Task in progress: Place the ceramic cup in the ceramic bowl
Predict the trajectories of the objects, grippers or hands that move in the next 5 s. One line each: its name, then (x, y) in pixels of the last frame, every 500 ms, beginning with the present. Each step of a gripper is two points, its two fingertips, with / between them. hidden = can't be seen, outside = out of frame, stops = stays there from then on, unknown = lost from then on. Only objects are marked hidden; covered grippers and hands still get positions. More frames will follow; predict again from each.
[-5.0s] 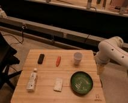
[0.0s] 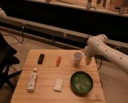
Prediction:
robot gripper: (87, 65)/(82, 50) (87, 65)/(81, 51) (86, 65)/(81, 51) (86, 66)/(80, 52) (86, 66)/(80, 52) (85, 66)/(79, 52) (85, 66)/(79, 53) (84, 67)/(79, 53) (84, 67)/(78, 54) (83, 67)/(78, 54) (83, 67)/(77, 55)

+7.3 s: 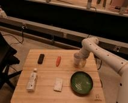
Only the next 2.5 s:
translucent plastic cup: (78, 59) (78, 59) (78, 59) (78, 59) (79, 58) (79, 55)
robot gripper: (83, 67)/(77, 55) (83, 67)/(77, 55) (82, 67)/(77, 56) (81, 65)/(78, 57) (80, 62)/(78, 57) (81, 59)/(79, 54)

